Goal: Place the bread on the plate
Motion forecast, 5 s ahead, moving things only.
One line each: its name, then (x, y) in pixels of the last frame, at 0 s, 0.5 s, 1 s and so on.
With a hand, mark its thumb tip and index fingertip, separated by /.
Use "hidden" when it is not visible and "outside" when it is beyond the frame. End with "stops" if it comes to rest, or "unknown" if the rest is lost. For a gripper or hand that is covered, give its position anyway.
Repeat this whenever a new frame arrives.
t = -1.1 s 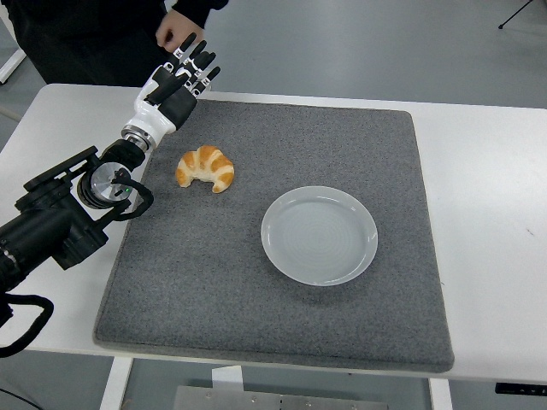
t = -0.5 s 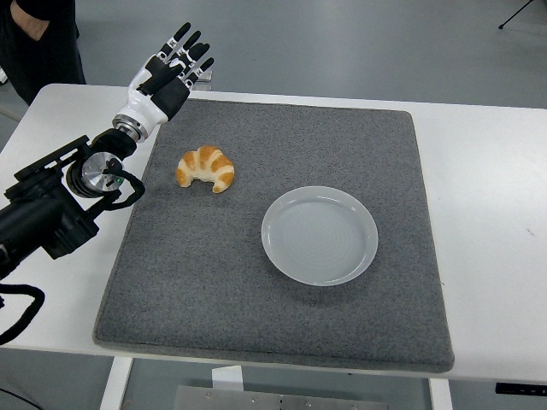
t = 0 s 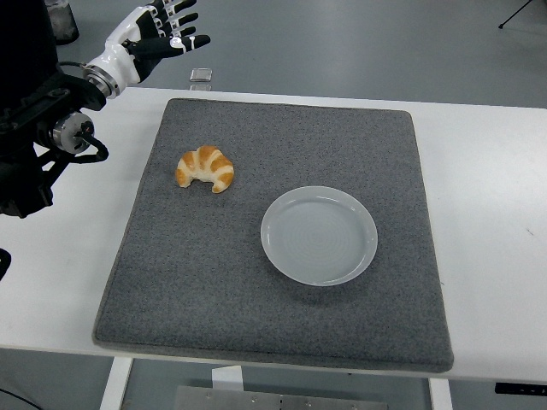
croissant bread: (205, 168) (205, 168) (205, 168) (205, 168) (205, 168) (205, 168) (205, 172) (204, 174) (224, 105) (242, 37) (337, 91)
black and white robot hand: (209, 39)/(193, 0) (215, 33)/(205, 0) (206, 87)/(220, 20) (207, 155)/(235, 100) (198, 175)/(230, 123) (209, 187)/(235, 137) (208, 187)/(233, 157) (208, 186)/(230, 166) (228, 117)/(251, 96) (245, 51)/(272, 25) (338, 106)/(375, 84)

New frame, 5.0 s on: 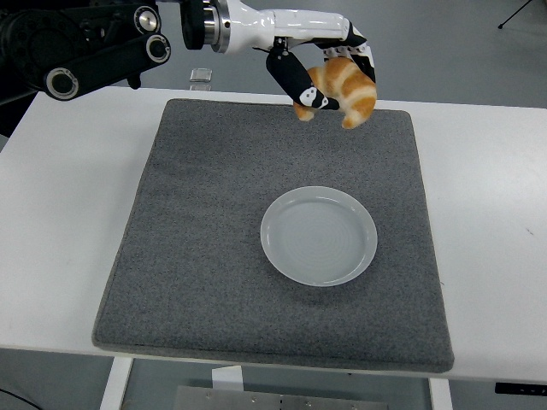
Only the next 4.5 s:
croissant bread: (337, 91) (328, 194) (321, 231) stops
black and white robot hand: (338, 106)/(375, 84) (328, 204)/(362, 191) (321, 240)/(351, 230) (316, 247)/(351, 235) (316, 242)/(369, 211) (336, 160)/(374, 98) (312, 56)/(312, 6) (244, 16)/(222, 0) (210, 24)/(186, 6) (191, 28)/(167, 11)

